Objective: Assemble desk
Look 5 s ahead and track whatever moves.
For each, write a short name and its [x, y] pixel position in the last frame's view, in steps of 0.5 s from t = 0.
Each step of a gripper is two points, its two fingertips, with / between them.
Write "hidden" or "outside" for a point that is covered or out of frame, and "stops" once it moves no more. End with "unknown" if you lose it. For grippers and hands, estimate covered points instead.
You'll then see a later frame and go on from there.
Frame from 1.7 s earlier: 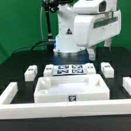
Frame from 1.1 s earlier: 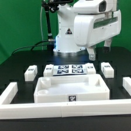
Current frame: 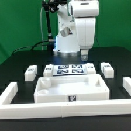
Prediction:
white square tabletop: [71, 90] [71, 90] [71, 90] [71, 90] [71, 90] [79, 91] [95, 93] stops
gripper: [84, 59]/[82, 54] [74, 77]/[73, 69] [73, 84]/[72, 77] [72, 81]/[72, 80] [72, 81]/[72, 80] [81, 82]/[80, 82] [95, 85]/[94, 84] [94, 85]/[94, 84] [95, 88]/[93, 81] [95, 89]/[92, 80] [98, 80]/[99, 72]

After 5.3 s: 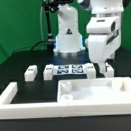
white table leg with tags: [107, 70] [107, 70] [107, 70] [107, 70] [107, 70] [107, 70] [107, 70] [108, 70] [108, 70] [109, 64] [111, 53]
gripper: [104, 72]/[109, 65] [102, 72]/[114, 66] [106, 71]/[125, 67] [105, 66]/[123, 64] [105, 66]/[123, 65] [102, 69]/[120, 67] [101, 70]/[119, 69] [104, 73]/[116, 72] [107, 73]/[114, 72] [107, 69]/[115, 68] [109, 53]/[117, 52]

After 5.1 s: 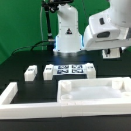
white table leg with tags: [111, 51] [115, 46] [119, 41] [123, 38] [125, 44] [123, 54] [125, 61] [126, 65] [129, 70] [128, 76] [129, 78]
gripper: [109, 53]/[118, 52] [108, 38]/[118, 37] [109, 32]/[120, 30] [119, 21]/outside [120, 25]/outside [122, 37]/outside [117, 42]/[129, 41] [121, 48]/outside [124, 52]/outside [123, 59]/outside [124, 61]/outside

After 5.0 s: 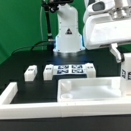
gripper: [124, 61]/outside [120, 61]/outside [117, 62]/outside [115, 59]/outside [115, 63]/outside [117, 67]/outside [123, 67]/outside [122, 67]/outside [122, 67]/outside [127, 66]/outside [124, 66]/outside

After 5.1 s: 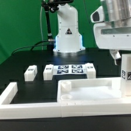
gripper: [122, 65]/outside [120, 67]/outside [117, 68]/outside [124, 67]/outside [124, 66]/outside outside [126, 65]/outside [122, 67]/outside [116, 68]/outside [120, 67]/outside [123, 66]/outside

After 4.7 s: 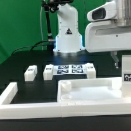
gripper: [123, 67]/outside [124, 66]/outside [127, 66]/outside [121, 67]/outside [118, 68]/outside [117, 70]/outside [124, 68]/outside [123, 68]/outside [125, 67]/outside [129, 67]/outside [126, 65]/outside

